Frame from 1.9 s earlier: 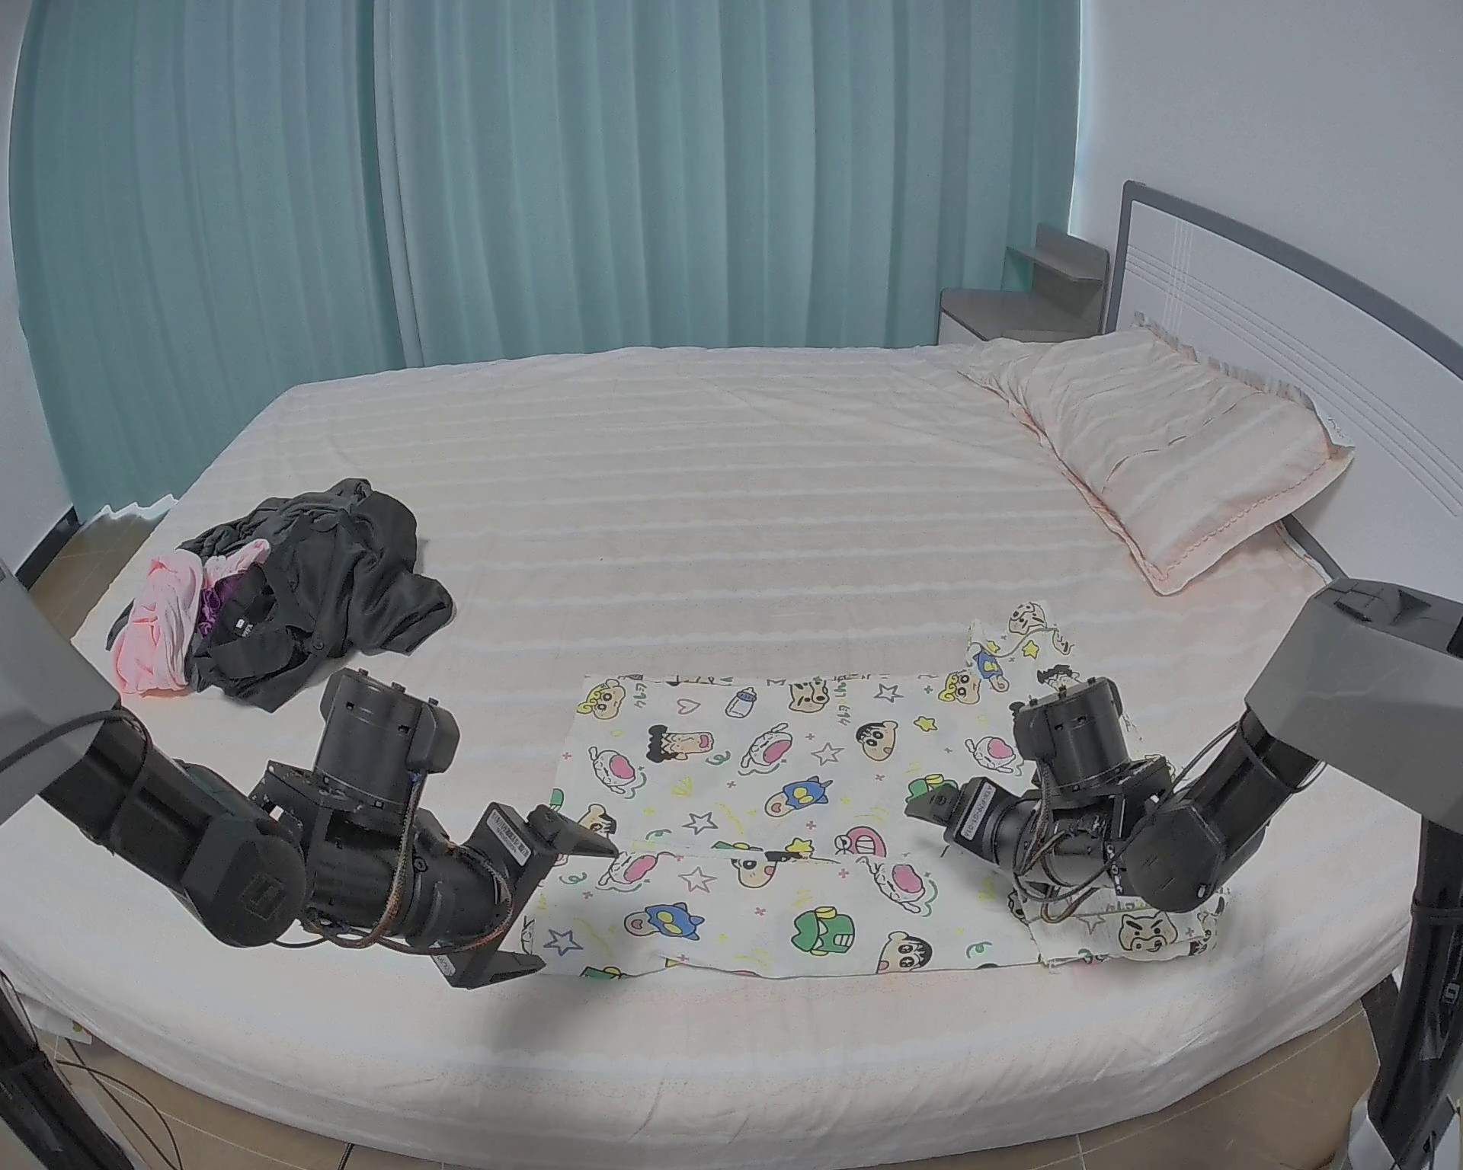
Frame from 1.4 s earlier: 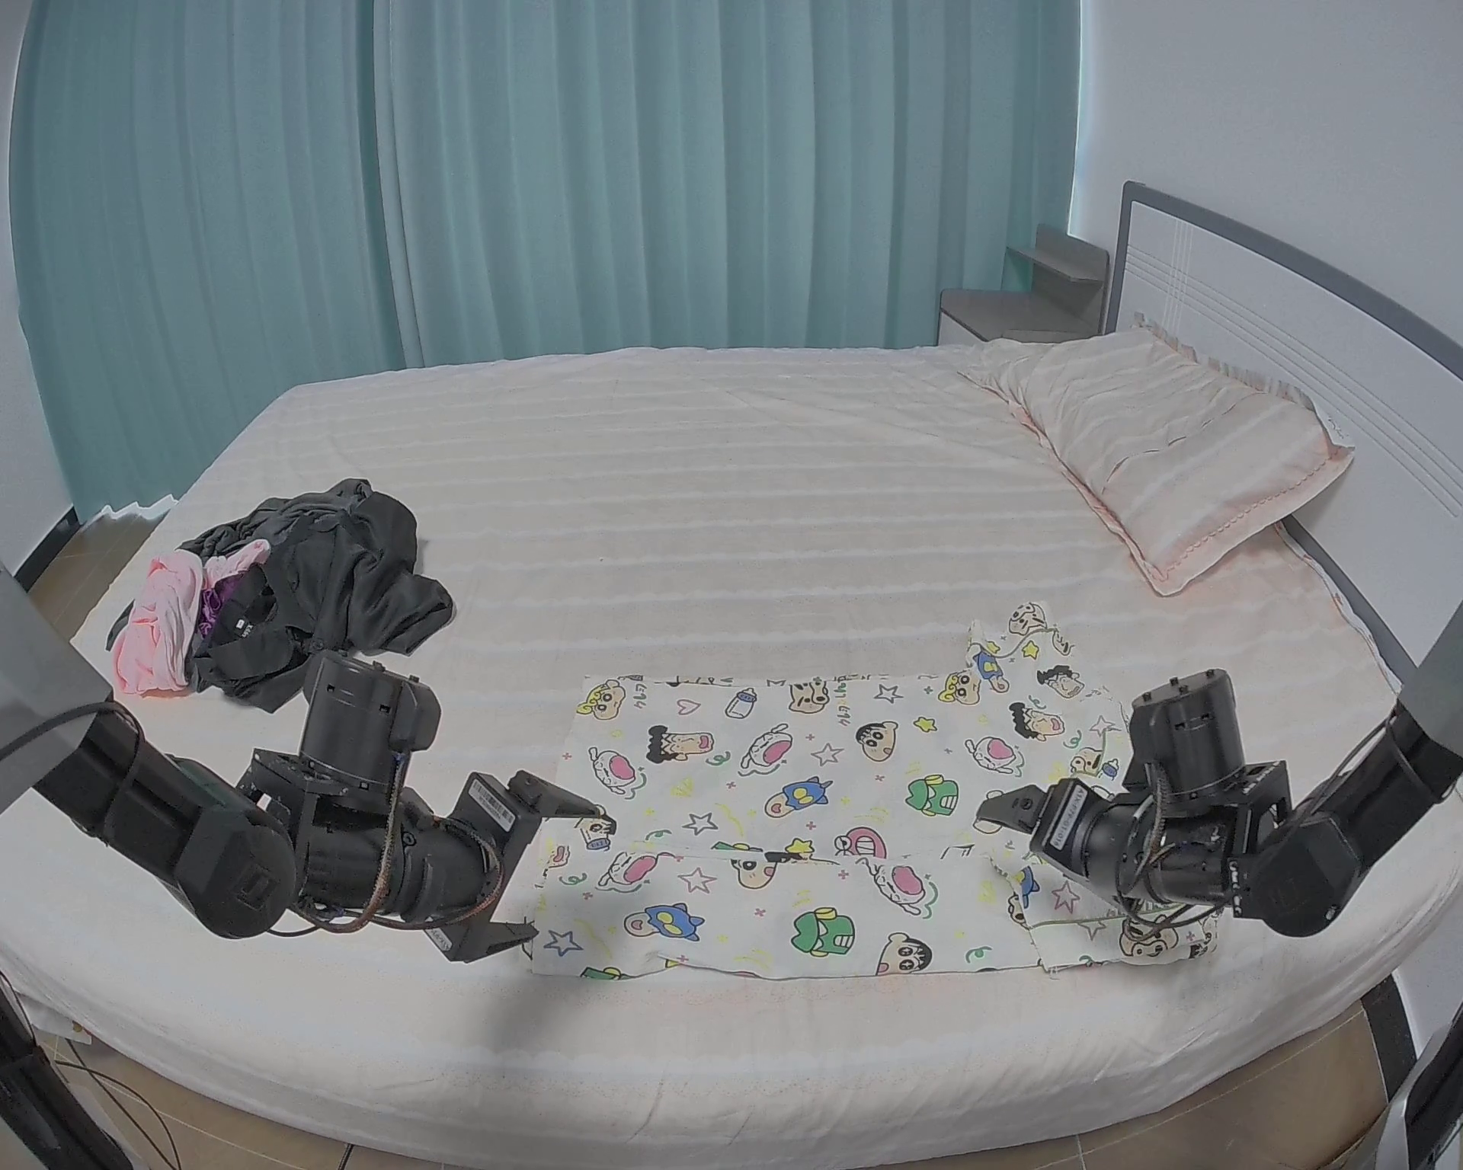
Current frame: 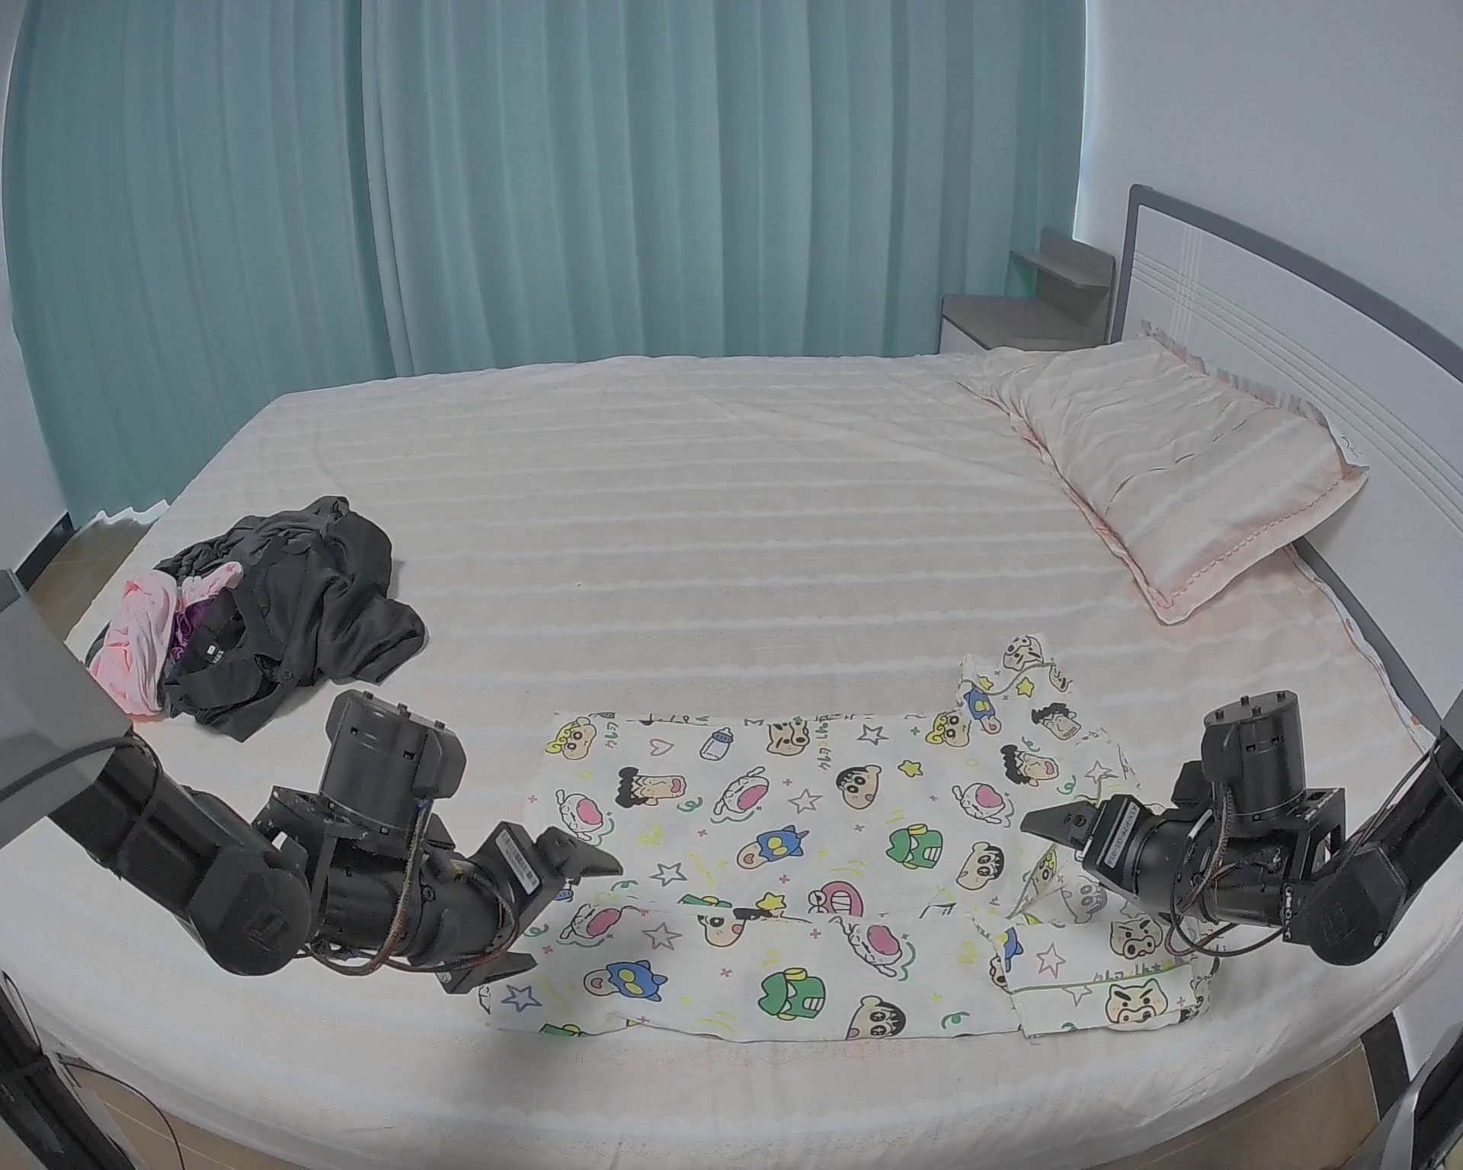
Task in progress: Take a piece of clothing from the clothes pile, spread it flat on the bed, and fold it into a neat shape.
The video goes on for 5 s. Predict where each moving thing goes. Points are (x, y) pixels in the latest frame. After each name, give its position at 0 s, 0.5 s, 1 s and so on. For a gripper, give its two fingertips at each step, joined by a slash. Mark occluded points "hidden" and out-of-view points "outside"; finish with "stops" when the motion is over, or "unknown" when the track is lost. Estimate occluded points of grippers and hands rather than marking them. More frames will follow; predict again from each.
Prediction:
white cartoon-print shirt: (823, 871) (818, 880) (818, 880) (818, 880) (817, 881) (816, 883) (816, 884) (816, 884) (800, 888) (773, 894) (768, 896)
robot's left gripper: (535, 956)/(615, 867) (451, 986)/(553, 978) (468, 984)/(561, 975) (488, 987)/(566, 980) (503, 1019)/(508, 1019) (493, 1049)/(497, 1049) (444, 1053)/(542, 1053) (435, 1026)/(530, 994) (459, 1030)/(558, 999) (451, 1002)/(550, 966) (427, 786)/(520, 735)
robot's right gripper: (1028, 823)/(1104, 877) (1026, 844)/(1103, 892) (1030, 847)/(1106, 894) stops

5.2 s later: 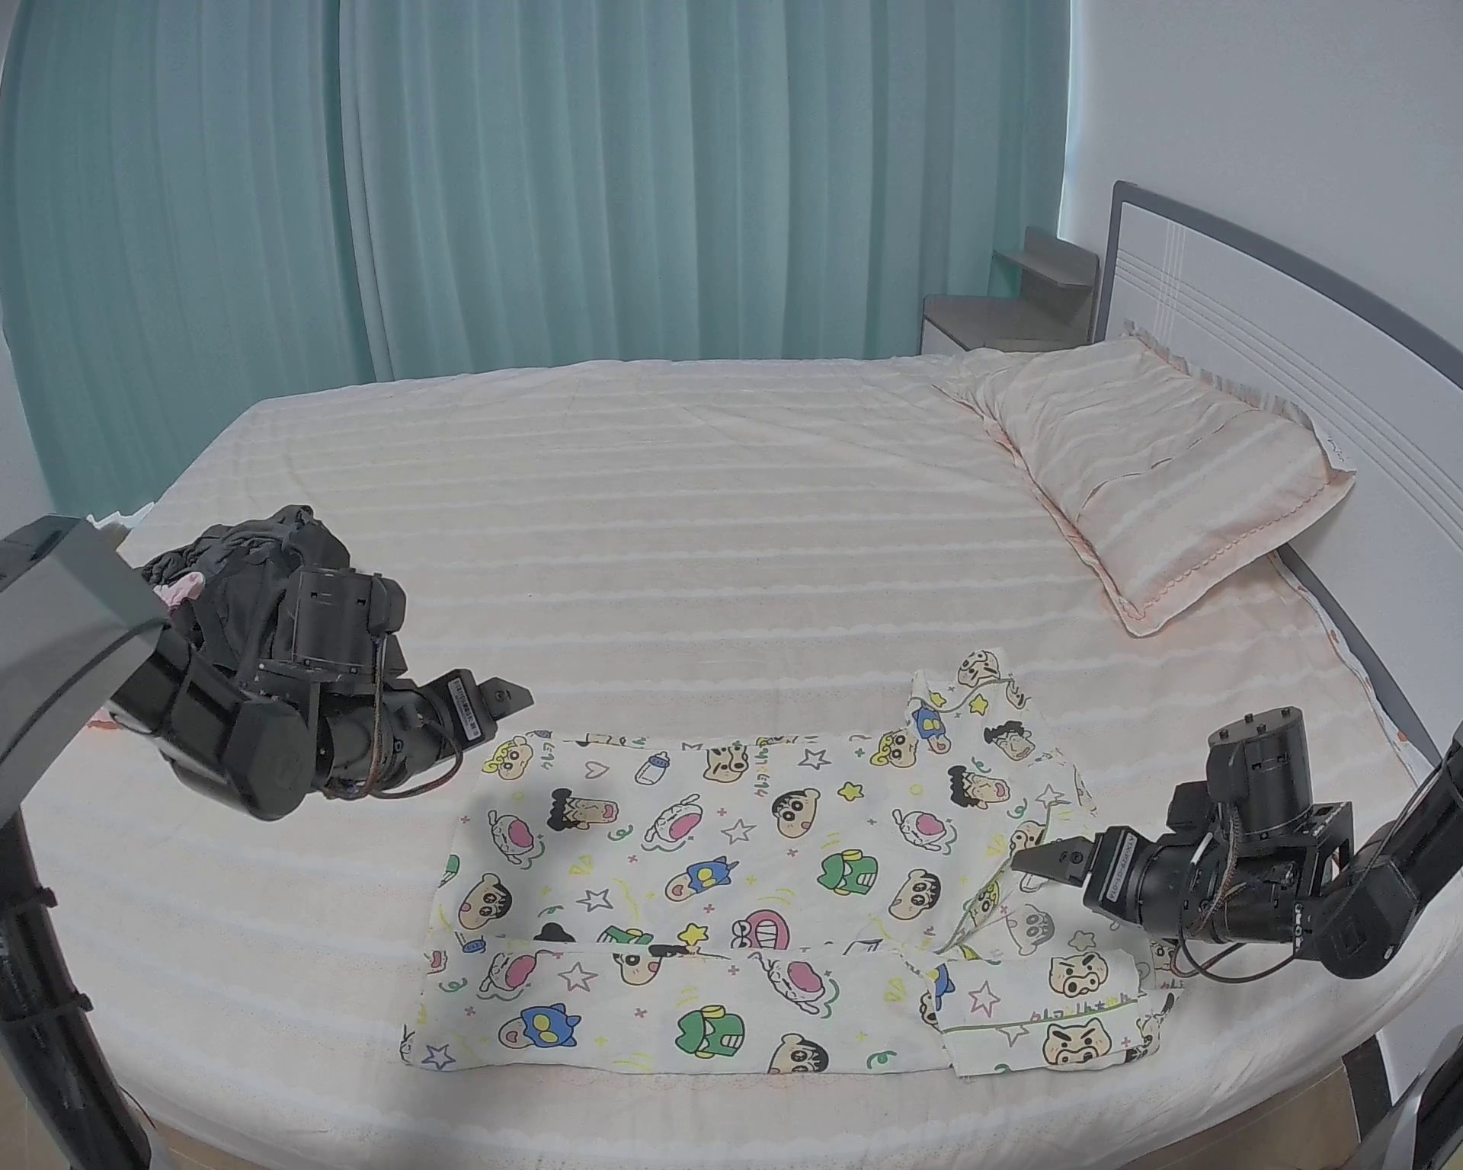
robot's left gripper: (433, 745)/(525, 702) (458, 727)/(543, 690) (483, 759)/(563, 723) (503, 758)/(567, 729) (525, 736)/(529, 734) (508, 732)/(512, 730) (510, 741)/(513, 739) (510, 746)/(513, 744) (508, 739)/(511, 737) (502, 703)/(506, 701) (500, 698)/(504, 695)
robot's right gripper: (1018, 861)/(1097, 904) (1031, 878)/(1114, 918) (1036, 876)/(1118, 917) (1036, 851)/(1118, 895) (1052, 732)/(1127, 785) (1011, 694)/(1079, 744) (964, 698)/(1030, 742) (986, 739)/(993, 745) (1019, 703)/(1021, 705) (1031, 682)/(1032, 683) (1033, 677)/(1034, 680)

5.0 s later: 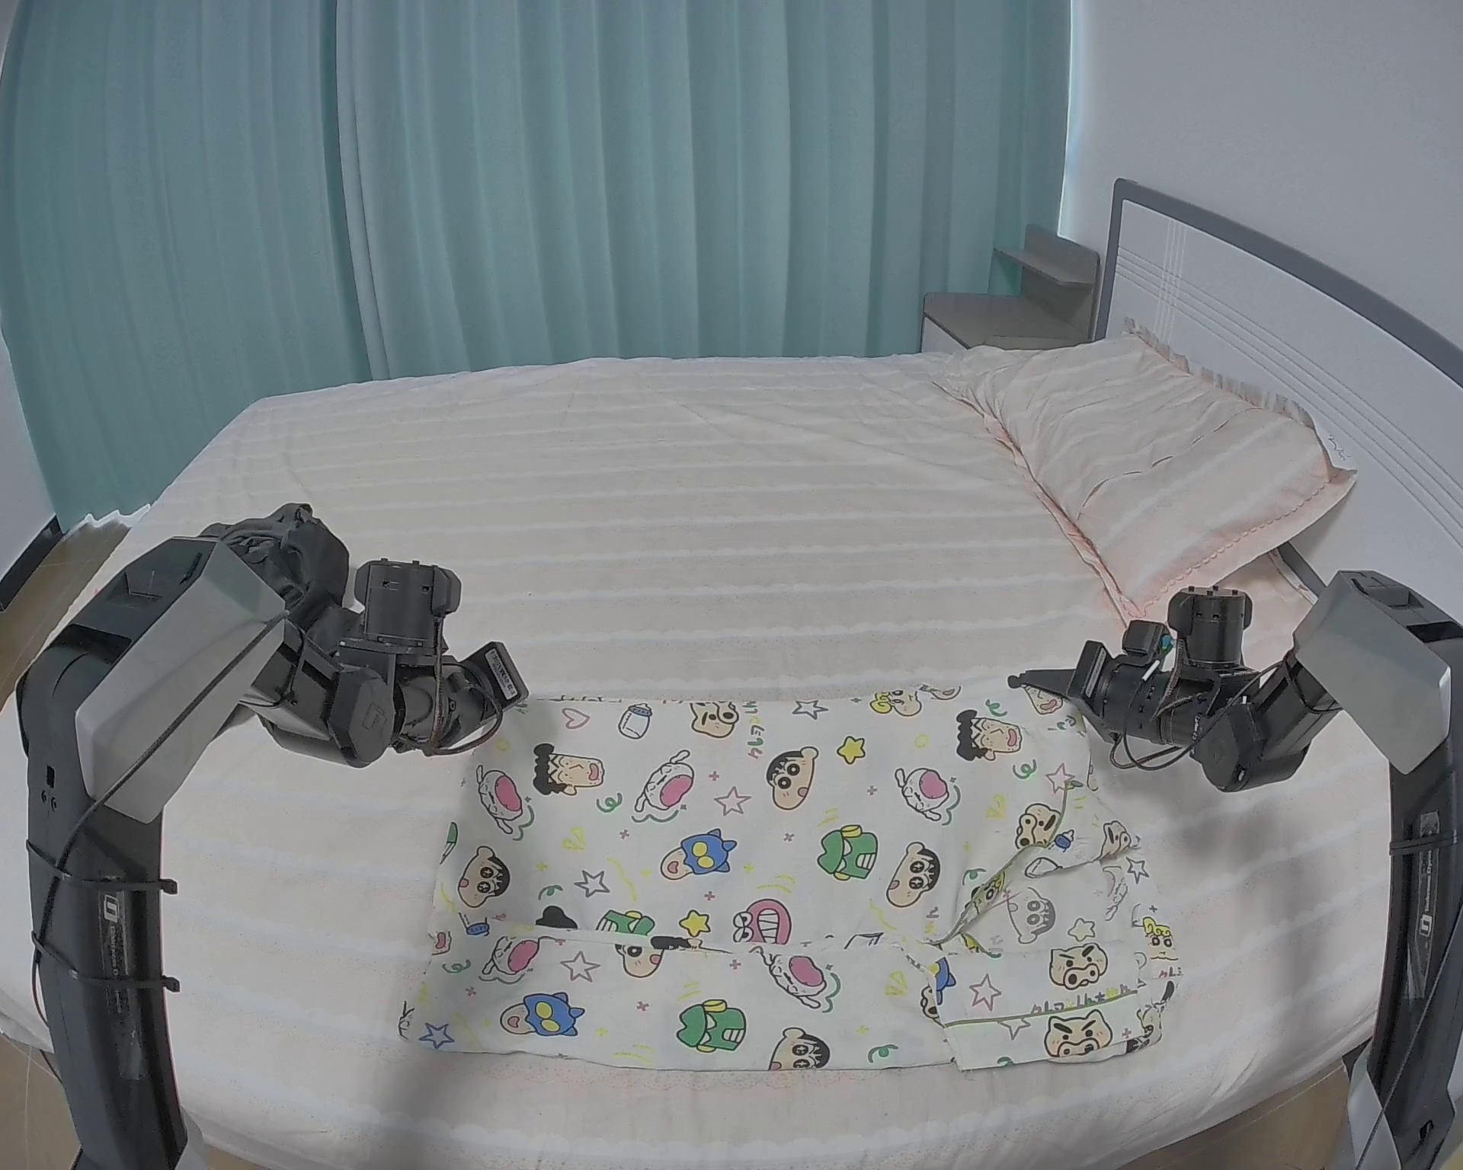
white cartoon-print shirt: (784, 875) (788, 907) (792, 938) (793, 951) stops
robot's left gripper: (500, 698)/(504, 695) (488, 736)/(492, 734) (473, 825)/(477, 823) (486, 891)/(490, 889) (465, 910)/(518, 895) (396, 897)/(468, 834) (406, 898)/(450, 804) (409, 923)/(455, 831) (411, 930)/(457, 839) (420, 935)/(468, 844) (434, 945)/(485, 857)
robot's right gripper: (1033, 677)/(1034, 680) (1053, 725)/(1055, 726) (1076, 808)/(1078, 809) (1085, 899)/(1087, 900) (1071, 925)/(1099, 928) (1112, 896)/(1159, 914) (1096, 895)/(1149, 921) (1131, 924)/(1134, 926) (1120, 904)/(1172, 929) (1093, 796)/(1162, 828) (995, 845)/(1069, 879)

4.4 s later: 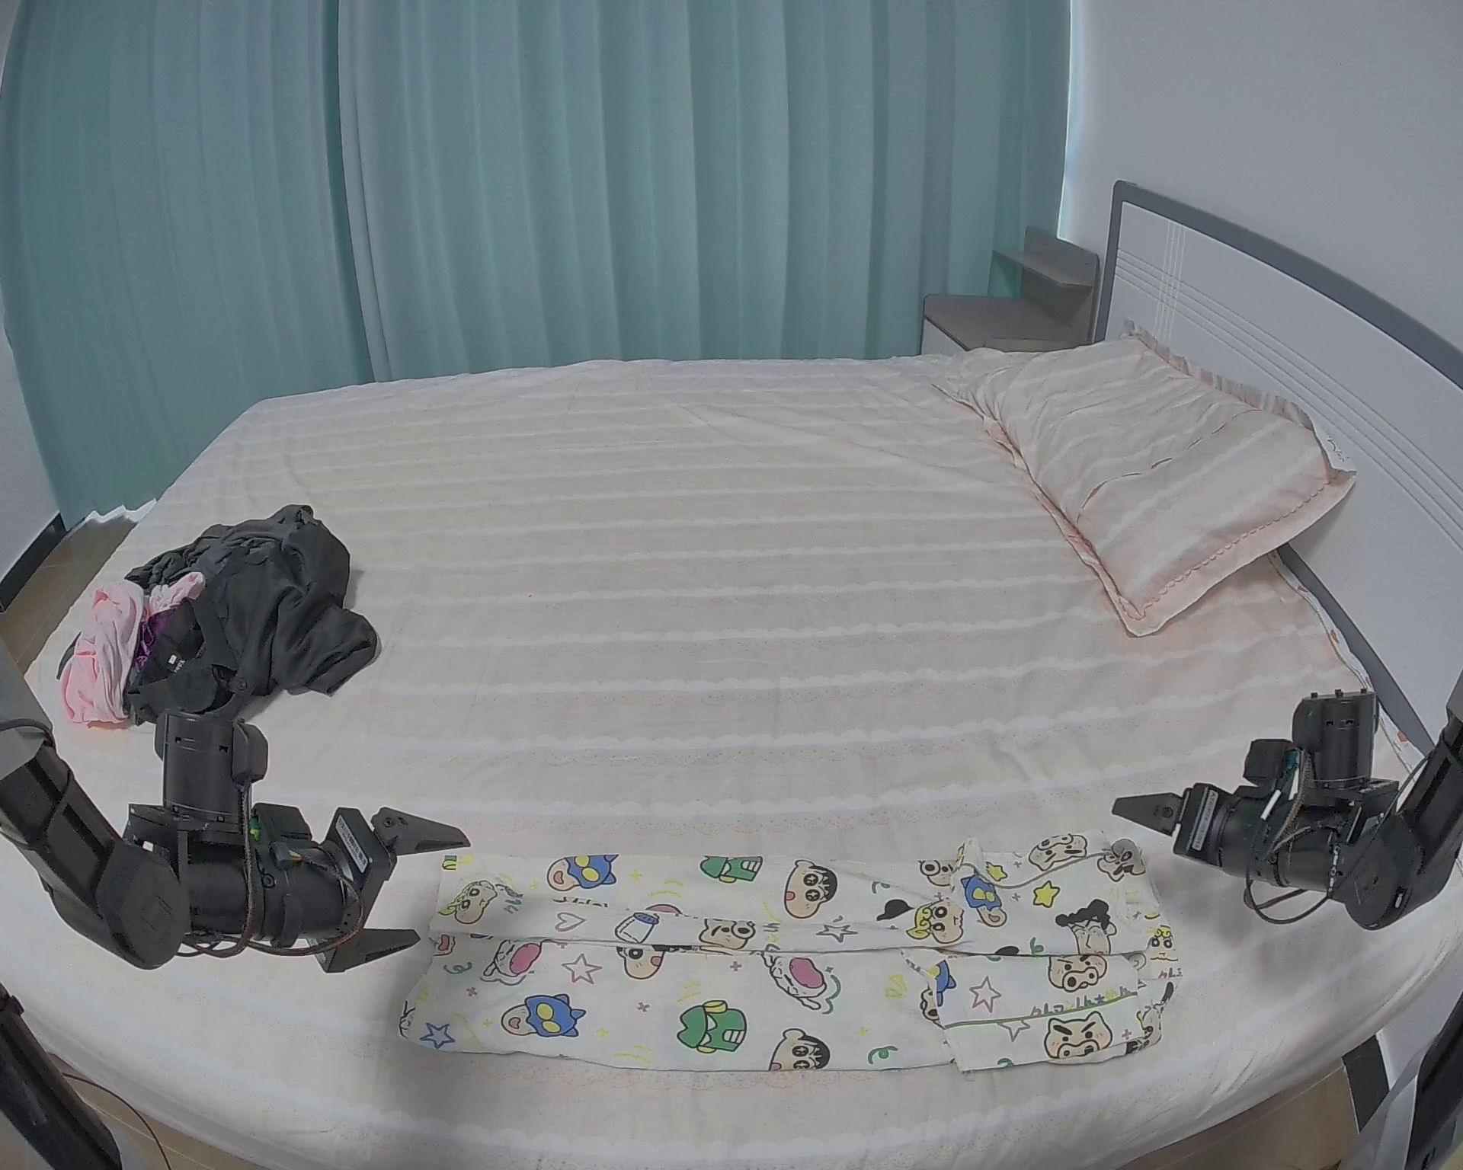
white cartoon-print shirt: (795, 955) (795, 956) (795, 958) (795, 958) (795, 940) (795, 919) (856, 924) (882, 932) stops
robot's left gripper: (417, 933)/(465, 842) (432, 942)/(482, 852) (446, 948)/(498, 862) (462, 961)/(517, 877) (466, 967)/(522, 883) (467, 962)/(521, 876) (462, 940)/(513, 855) (504, 868)/(577, 795) (567, 858)/(654, 811) (580, 858)/(668, 818) (598, 884)/(691, 849)
robot's right gripper: (1117, 806)/(1186, 834) (999, 830)/(1072, 865) (1018, 835)/(1085, 883) (1039, 795)/(1101, 853) (1039, 794)/(1101, 851) (1042, 791)/(1103, 849) (1045, 783)/(1106, 842) stops

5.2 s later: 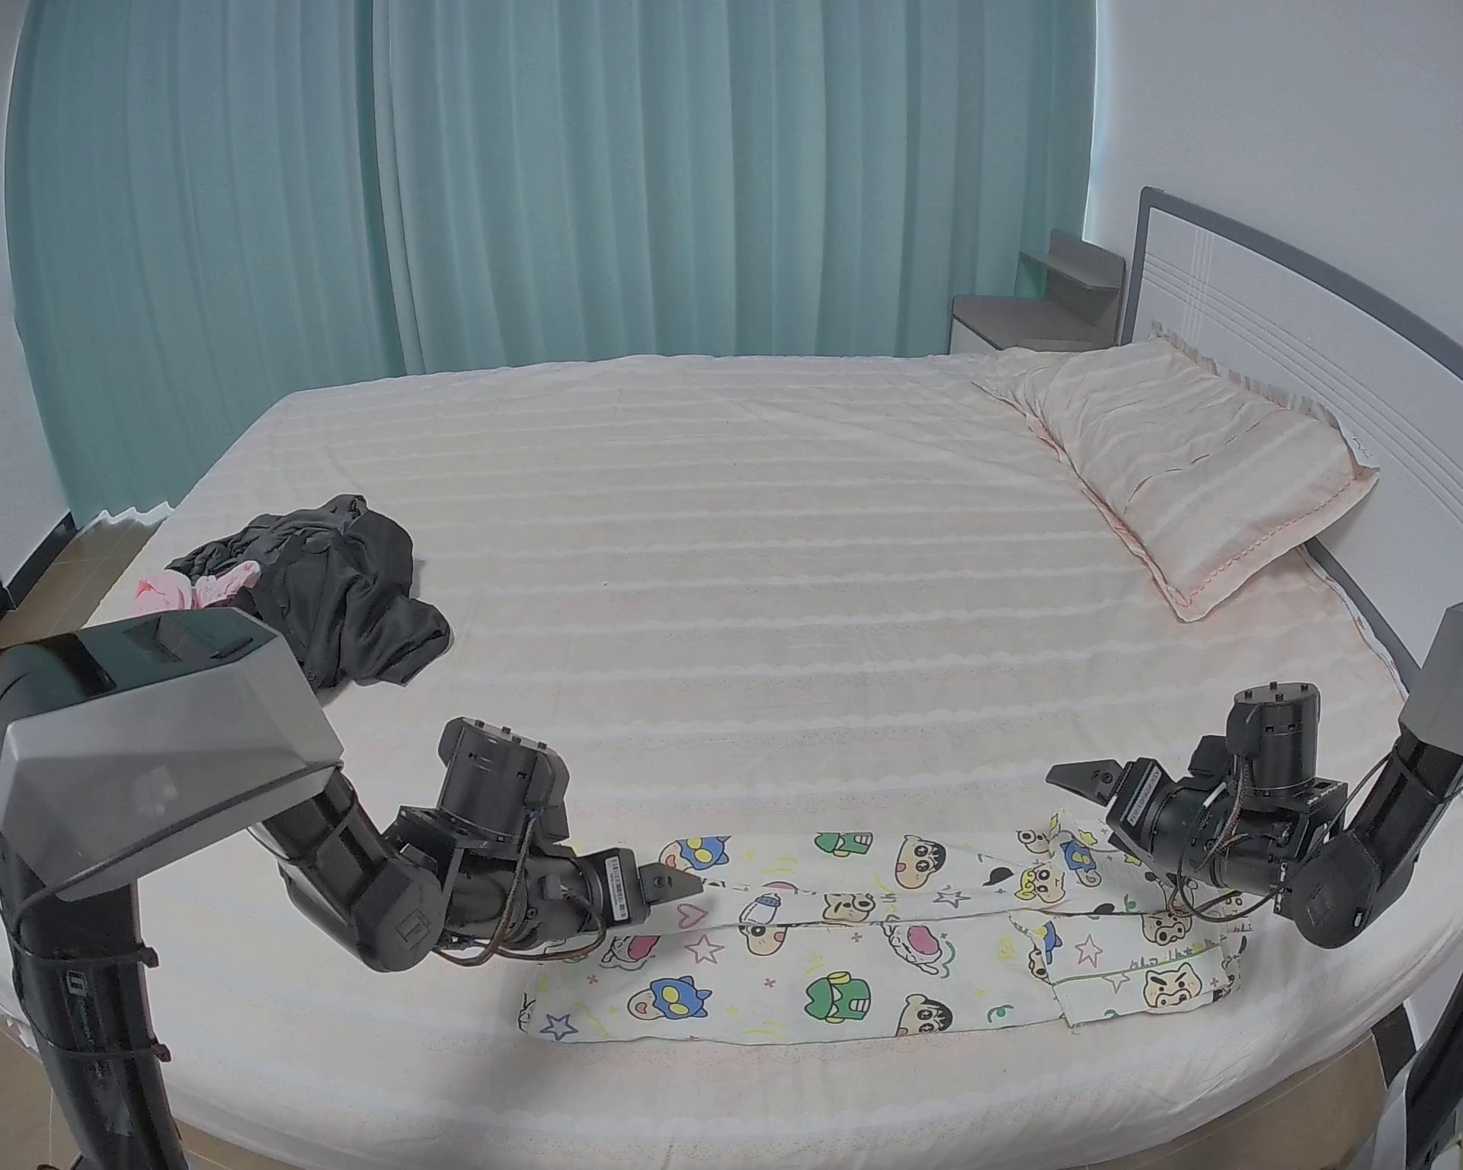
robot's left gripper: (594, 906)/(692, 883) (562, 956)/(665, 956) (548, 986)/(649, 990) (542, 959)/(637, 944) (578, 810)/(669, 758) (583, 865)/(673, 823) (609, 899)/(629, 893) (591, 943)/(596, 943) (548, 955)/(629, 962) (528, 907)/(615, 873) (528, 904)/(613, 869)

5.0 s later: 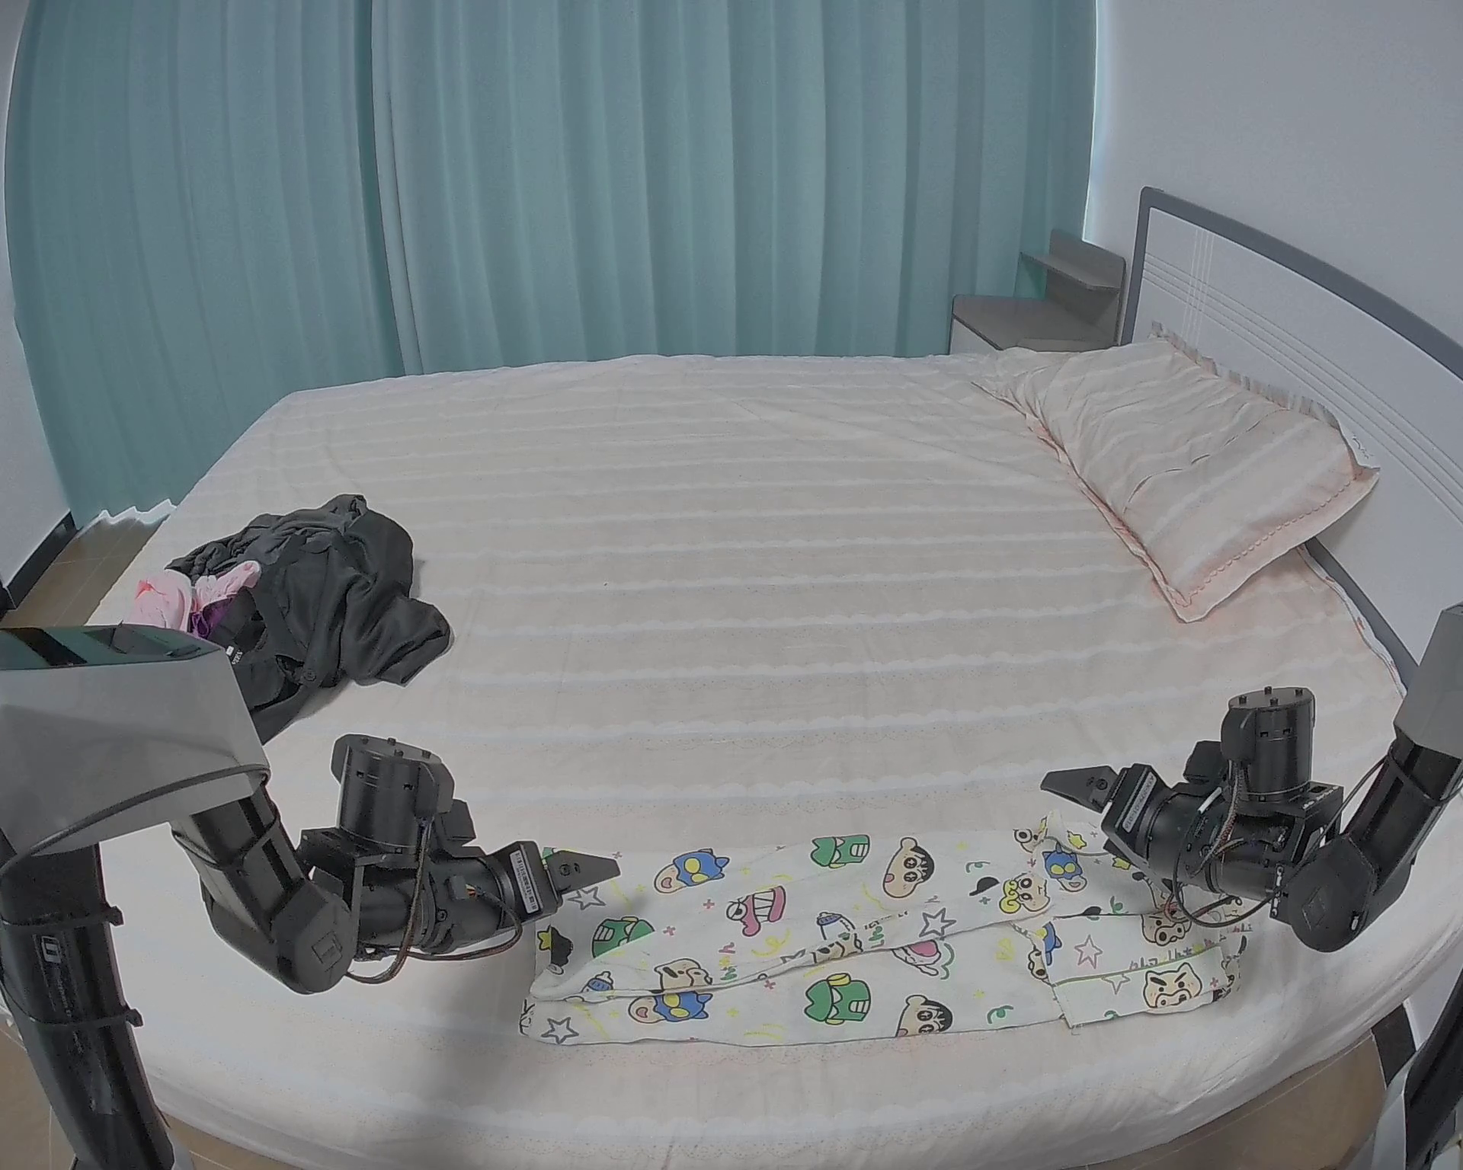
robot's left gripper: (528, 904)/(613, 869) (565, 893)/(583, 886) (570, 867)/(574, 865) (582, 812)/(586, 810) (560, 785)/(563, 783) (560, 794)/(569, 787) (515, 858)/(590, 799) (503, 906)/(577, 841) (508, 910)/(578, 839) (511, 916)/(582, 845) (515, 931)/(589, 862)
robot's right gripper: (1048, 783)/(1108, 842) (1048, 782)/(1108, 842) (1048, 783)/(1108, 843) (1047, 785)/(1107, 844) (1058, 782)/(1118, 841) (1079, 802)/(1144, 853) (1150, 813)/(1223, 848) (1160, 853)/(1232, 884) (1171, 869)/(1181, 873) (1187, 837)/(1190, 839) (1157, 841)/(1219, 880)

